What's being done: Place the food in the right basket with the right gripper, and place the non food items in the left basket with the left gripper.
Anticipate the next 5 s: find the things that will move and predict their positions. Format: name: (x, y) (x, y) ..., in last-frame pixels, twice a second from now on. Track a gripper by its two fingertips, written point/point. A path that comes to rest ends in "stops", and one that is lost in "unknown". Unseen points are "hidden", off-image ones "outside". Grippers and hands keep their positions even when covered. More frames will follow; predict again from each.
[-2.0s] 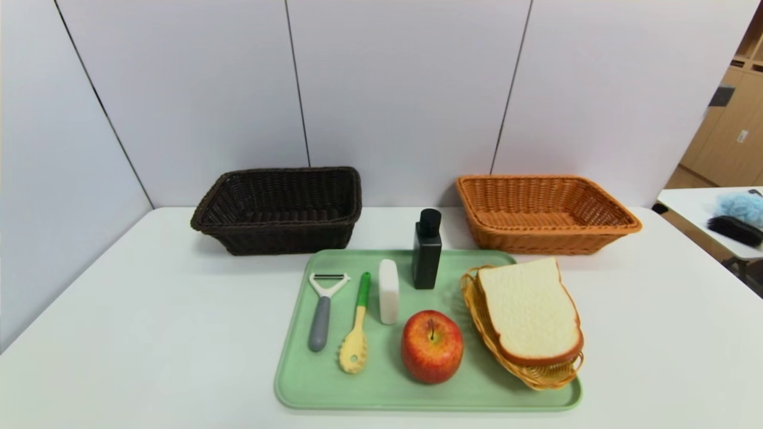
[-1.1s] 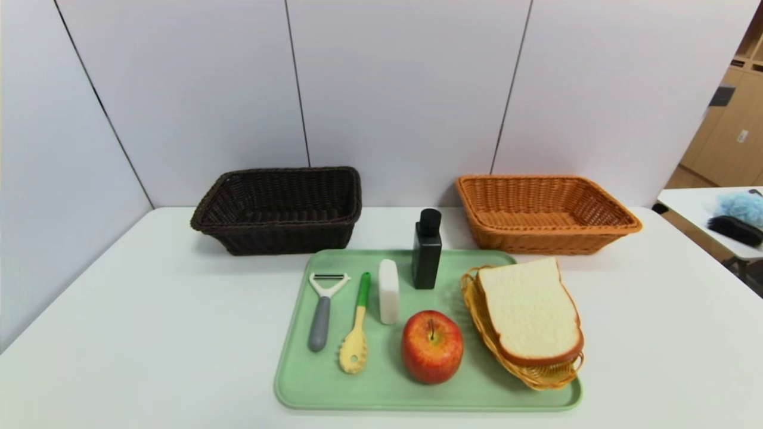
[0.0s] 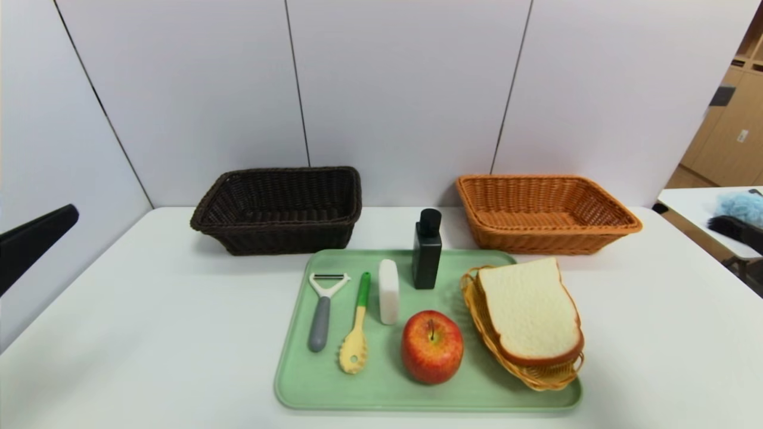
slice of bread: (531, 312) (531, 312) (531, 312) (531, 312) (531, 312) (531, 312) (536, 305) (543, 295) (549, 249) (574, 166) (580, 167)
small yellow wicker plate: (522, 327) (522, 327) (522, 327) (522, 327) (522, 327) (522, 327) (525, 322) (527, 315) (533, 271) (553, 182) (562, 178)
robot's left gripper: outside/(66, 219) (77, 184)/(145, 190) (111, 198)/(174, 205) (115, 203)/(177, 211) (116, 206)/(178, 216) (117, 211)/(179, 222) (118, 212)/(179, 222) (119, 215)/(180, 226) (119, 220)/(180, 231) (113, 222)/(176, 232) (113, 228)/(177, 237)
robot's right gripper: (749, 242)/outside (630, 208)/(686, 198) (563, 247)/(608, 241) (542, 278)/(584, 278) (532, 288)/(574, 288) (526, 286)/(556, 286) (537, 286)/(544, 285) (543, 271)/(549, 270) (553, 228)/(559, 228) (583, 149)/(591, 152) (604, 149)/(611, 154)

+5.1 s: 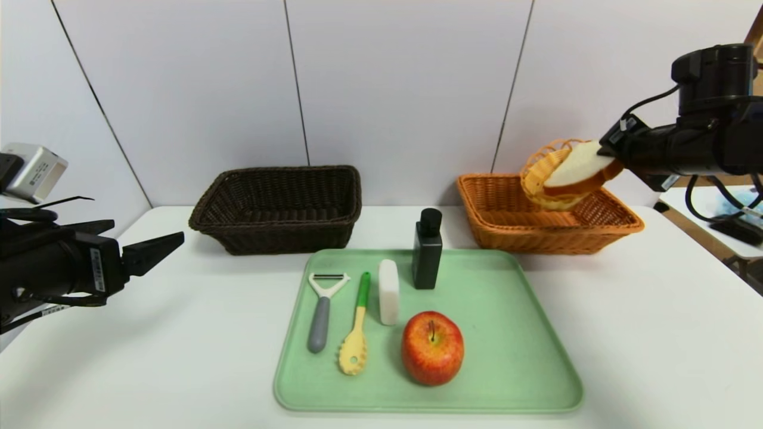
slice of bread: (582, 167) (577, 181) (572, 195) (570, 206) stops
small yellow wicker plate: (565, 176) (564, 190) (562, 204) (562, 214) stops
robot's left gripper: (113, 229)/(177, 239) (113, 232)/(176, 241) (112, 233)/(176, 242) (110, 234)/(174, 243) (110, 237)/(174, 245) (108, 248)/(172, 256) (107, 250)/(171, 259) (106, 253)/(170, 262) stops
robot's right gripper: (604, 154)/(611, 160) (602, 172)/(608, 178) (601, 179)/(607, 186) (592, 170)/(616, 194) (581, 124)/(617, 158) (491, 180)/(542, 199) (487, 360)/(531, 323) (489, 426)/(518, 358) (452, 400)/(483, 337) (427, 396)/(459, 338) (413, 378)/(448, 327)

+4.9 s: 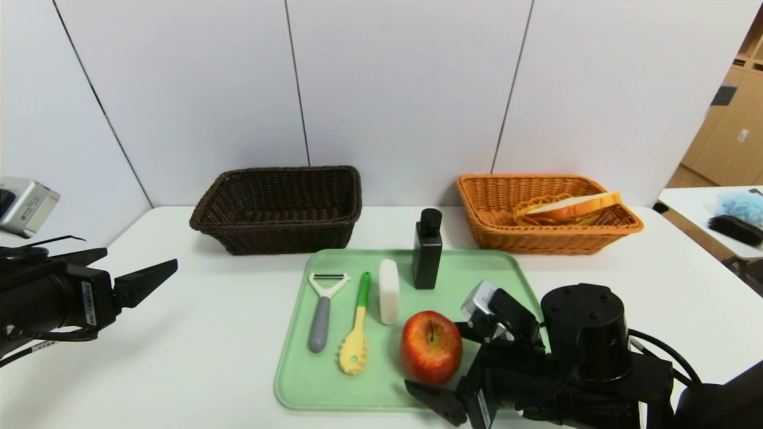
red apple: (430, 347) (434, 336) (438, 326) (482, 231) (528, 148) (515, 159) (512, 184) (508, 197) (497, 207) stops
robot's right gripper: (415, 385)/(449, 332) (409, 354)/(440, 315) (414, 350)/(442, 316) (456, 236)/(490, 213) (512, 138)/(547, 134) (499, 155)/(531, 156) (498, 181)/(530, 181) (496, 191)/(527, 190) (494, 192)/(533, 191) (498, 171)/(542, 170) (478, 169)/(527, 165)

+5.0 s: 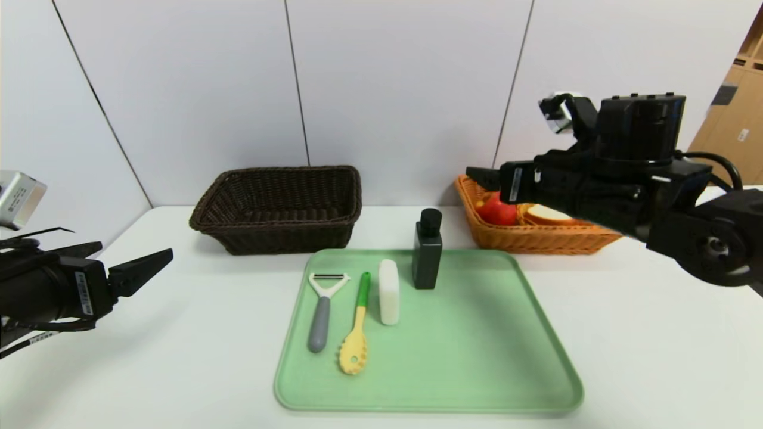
black bottle: (427, 249) (427, 249) (427, 249) (427, 249) (427, 249) (429, 244) (428, 224) (392, 180) (355, 137) (338, 160) (324, 193)
robot's left gripper: (101, 251)/(166, 256) (100, 253)/(165, 258) (100, 254)/(165, 259) (99, 257)/(164, 263) (99, 264)/(164, 269) (99, 266)/(164, 272) (99, 267)/(164, 273) (95, 266)/(161, 271) (91, 268)/(158, 273) (91, 275)/(158, 280) (92, 274)/(158, 279)
robot's right gripper: (478, 169)/(527, 165) (448, 222)/(499, 205) (431, 248)/(481, 233) (417, 262)/(464, 248) (405, 258)/(451, 246) (420, 256)/(437, 252) (418, 238)/(434, 233) (384, 175)/(402, 168) (344, 143)/(362, 136) (323, 163)/(340, 156) (317, 174)/(344, 163)

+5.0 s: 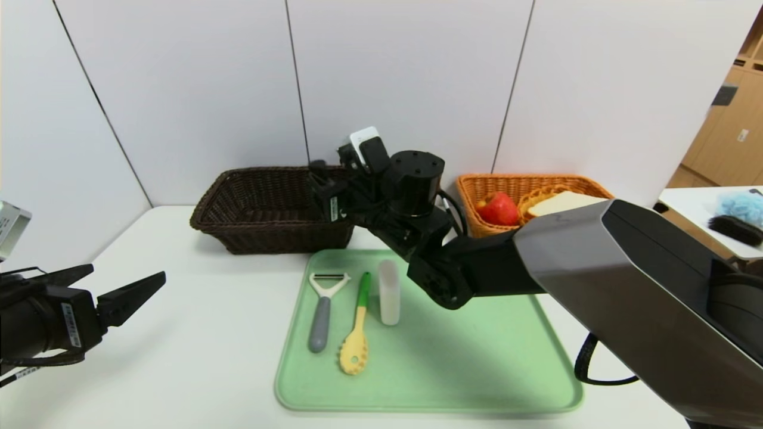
black bottle: (324, 193) (277, 205) (277, 205) (277, 205) (277, 205) (277, 205) (277, 205) hidden hidden hidden (277, 205)
robot's left gripper: (92, 274)/(158, 279) (92, 273)/(158, 278) (87, 260)/(155, 265) (89, 255)/(156, 261) (109, 259)/(172, 265) (178, 244)/(234, 259) (261, 232)/(319, 226) (299, 264)/(358, 261) (293, 292)/(351, 293) (302, 302)/(360, 302) (303, 305)/(360, 303)
robot's right gripper: (317, 174)/(344, 163) (315, 163)/(356, 147) (391, 126)/(437, 112) (536, 123)/(593, 114) (628, 196)/(699, 191) (664, 214)/(741, 213) (661, 224)/(737, 222) (655, 228)/(730, 226) (650, 234)/(724, 232) stops

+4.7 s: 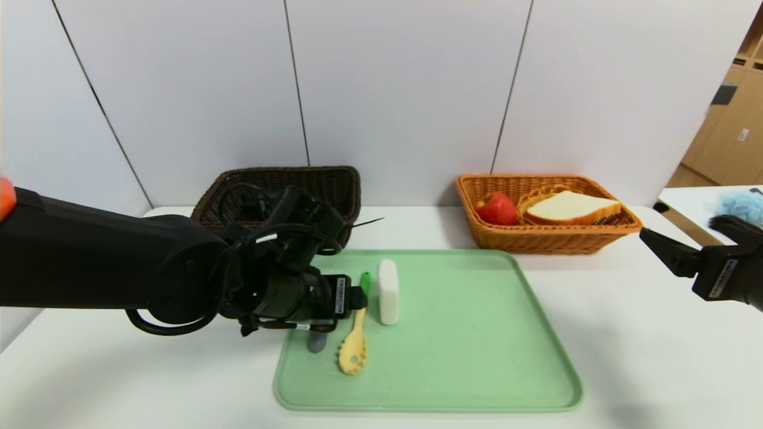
white rectangular block: (389, 291) (389, 291) (389, 291) (394, 294) (371, 311) (355, 323) (355, 323) (359, 323) (362, 322) (358, 292) (353, 250)
yellow pasta spoon with green handle: (356, 327) (356, 327) (356, 327) (356, 327) (346, 331) (339, 334) stops
robot's left gripper: (305, 303)/(361, 302) (298, 295)/(354, 299) (294, 285)/(350, 295) (336, 264)/(396, 273) (352, 261)/(415, 270) (354, 278)/(416, 290) (337, 297)/(392, 328) (339, 294)/(383, 338) (342, 301)/(382, 347) (348, 312)/(371, 340) (360, 282)/(385, 307)
robot's right gripper: (649, 236)/(723, 233) (648, 240)/(722, 238) (648, 241)/(722, 239) (645, 248)/(718, 244) (644, 252)/(717, 247) (644, 253)/(718, 247) (642, 261)/(715, 255) stops

